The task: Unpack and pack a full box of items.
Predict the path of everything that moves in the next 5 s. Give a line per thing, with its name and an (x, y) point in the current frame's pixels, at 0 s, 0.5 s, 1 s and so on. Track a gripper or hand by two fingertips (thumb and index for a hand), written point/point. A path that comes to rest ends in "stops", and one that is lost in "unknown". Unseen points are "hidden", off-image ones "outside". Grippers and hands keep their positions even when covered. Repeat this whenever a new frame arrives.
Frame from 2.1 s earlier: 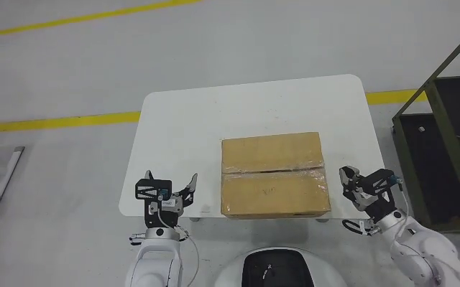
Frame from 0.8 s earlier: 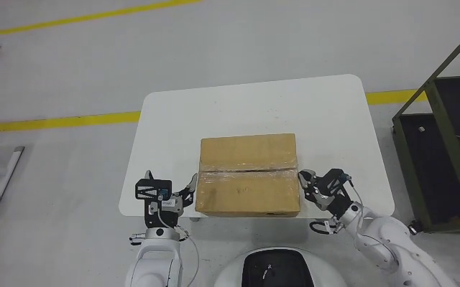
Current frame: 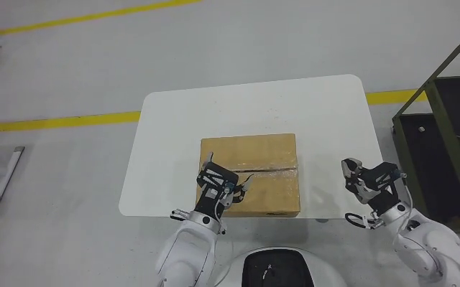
clear packing tape strip: (249, 171) (249, 171) (249, 171) (249, 171) (249, 171) (248, 171) (246, 170) (239, 171) (233, 171) (225, 166) (215, 157)
robot's left gripper: (206, 153)/(254, 177) (223, 149)/(269, 179) (258, 148)/(290, 187) (260, 152)/(286, 190) (264, 147)/(289, 184) (272, 152)/(286, 174) (277, 159)/(277, 160) (274, 158)/(281, 167) (272, 157)/(272, 157) (257, 147)/(258, 148) (235, 141)/(235, 141)
robot's right gripper: (341, 160)/(342, 160) (351, 162)/(351, 162) (358, 162)/(358, 162) (361, 163)/(361, 162) (362, 161)/(363, 161) (364, 160)/(364, 160) (362, 158)/(362, 158) (358, 157)/(358, 156) (357, 154)/(357, 154) (333, 148)/(334, 148) (295, 159)/(295, 159)

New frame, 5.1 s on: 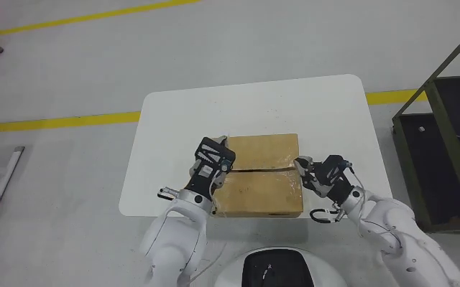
brown cardboard box: (251, 176) (251, 176) (249, 176) (248, 176) (247, 176) (247, 176) (247, 176) (247, 176) (246, 174) (246, 169) (247, 165)
clear packing tape strip: (213, 155) (183, 147) (187, 152) (191, 157) (195, 162) stops
robot's left gripper: (225, 137)/(226, 138) (161, 121)/(161, 121) (121, 126)/(121, 126) (105, 137)/(118, 139) (68, 151)/(126, 154) (158, 132)/(206, 154) (239, 139)/(263, 177) (237, 136)/(253, 174) (235, 125)/(251, 162) (237, 93)/(254, 130) (247, 77)/(258, 114)
robot's right gripper: (293, 160)/(293, 160) (292, 160)/(293, 160) (293, 161)/(293, 160) (292, 161)/(293, 160) (299, 154)/(299, 154) (308, 155)/(308, 155) (337, 160)/(337, 159) (340, 161)/(341, 161) (342, 162)/(342, 162) (342, 163)/(342, 162) (349, 163)/(349, 162)

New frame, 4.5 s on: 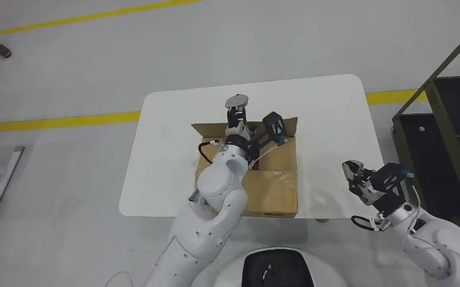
brown cardboard box: (246, 169) (247, 165) (247, 161) (247, 160) (247, 159) (247, 159) (247, 159) (247, 159) (247, 160) (249, 162) (245, 156)
passerby's hand: outside outside outside outside outside outside (24, 33)/(35, 44) (93, 42)/(92, 52) outside outside outside
robot's left gripper: (237, 93)/(254, 130) (247, 77)/(258, 114) (249, 83)/(257, 119) (248, 80)/(259, 116) (216, 107)/(247, 141) (182, 146)/(227, 172) (181, 146)/(226, 173) (181, 146)/(226, 173) (181, 146)/(226, 173) (181, 146)/(226, 173) (173, 144)/(222, 168)
robot's right gripper: (342, 163)/(342, 162) (349, 163)/(349, 162) (351, 161)/(352, 161) (353, 160)/(353, 159) (342, 171)/(342, 171) (332, 183)/(332, 182) (307, 171)/(307, 171) (291, 179)/(298, 164) (287, 186)/(292, 172) (289, 191)/(290, 184) (290, 172)/(290, 172)

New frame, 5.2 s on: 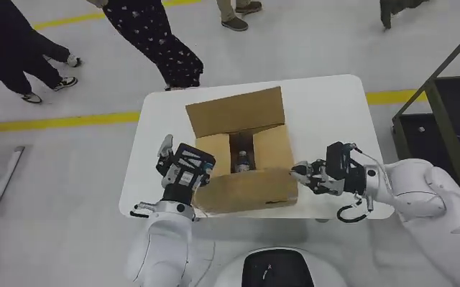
brown cardboard box: (243, 153) (244, 154) (242, 152) (243, 153) (245, 154) (237, 179) stops
bottle with blue label: (244, 176) (244, 177) (244, 175) (244, 176) (245, 177) (236, 183) stops
robot's left gripper: (162, 136)/(215, 159) (170, 131)/(217, 158) (173, 131)/(219, 159) (183, 139)/(223, 170) (194, 146)/(227, 182) (201, 149)/(232, 188) (203, 148)/(233, 188) (203, 148)/(233, 188) (196, 145)/(226, 183) (192, 131)/(216, 169) (202, 127)/(217, 165)
robot's right gripper: (289, 172)/(289, 172) (290, 178)/(290, 177) (289, 179)/(289, 178) (290, 189)/(290, 188) (298, 204)/(315, 158) (310, 169)/(315, 158) (303, 184)/(312, 155) (289, 191)/(294, 149) (280, 173)/(280, 172) (282, 182)/(282, 181) (283, 187)/(283, 186)

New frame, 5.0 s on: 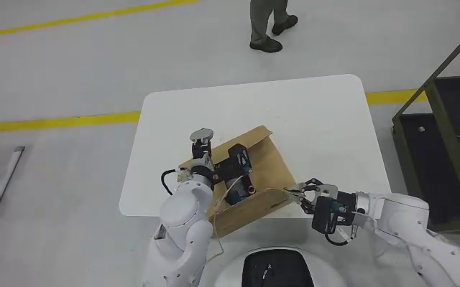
brown cardboard box: (236, 181) (233, 176) (235, 181) (237, 185) (237, 185) (237, 184) (236, 186) (232, 190) (229, 196) (233, 207) (233, 208)
bottle with blue label: (234, 185) (235, 188) (237, 191) (237, 192) (237, 192) (236, 192) (235, 192) (233, 194) stops
robot's left gripper: (202, 127)/(217, 165) (197, 107)/(212, 145) (197, 95)/(212, 134) (199, 87)/(213, 127) (199, 82)/(213, 122) (199, 82)/(213, 122) (199, 82)/(214, 122) (197, 82)/(212, 121) (197, 82)/(214, 122) (186, 88)/(210, 126) (141, 116)/(180, 145)
robot's right gripper: (283, 187)/(283, 186) (284, 197)/(286, 184) (290, 223)/(290, 196) (296, 233)/(292, 209) (298, 238)/(292, 207) (329, 215)/(344, 161) (311, 176)/(318, 165) (285, 196)/(285, 196) (305, 185)/(319, 157) (308, 187)/(331, 144) (286, 173)/(304, 127)

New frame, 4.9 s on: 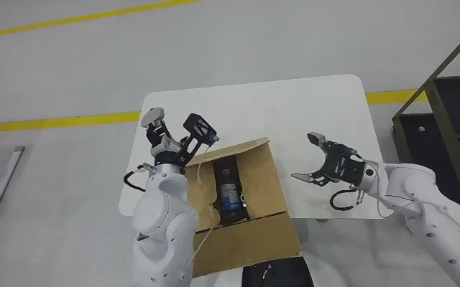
brown cardboard box: (233, 208) (233, 208) (232, 202) (234, 184) (237, 178) (236, 177) stops
clear packing tape strip: hidden (174, 194) (174, 194) (179, 179) (183, 172) (184, 170) stops
bottle with blue label: (231, 195) (231, 195) (231, 195) (234, 186) stops
robot's left gripper: (149, 108)/(187, 139) (113, 141)/(158, 165) (115, 142)/(159, 165) (124, 138)/(166, 163) (131, 133)/(171, 160) (134, 132)/(174, 160) stops
robot's right gripper: (292, 178)/(311, 132) (265, 162)/(277, 120) (259, 132)/(260, 131) (265, 118)/(265, 118) (273, 117)/(273, 117) (274, 118)/(274, 118) (279, 121)/(279, 121) (284, 120)/(300, 108) (312, 136)/(339, 117) (327, 133)/(327, 133) (297, 156)/(297, 156)

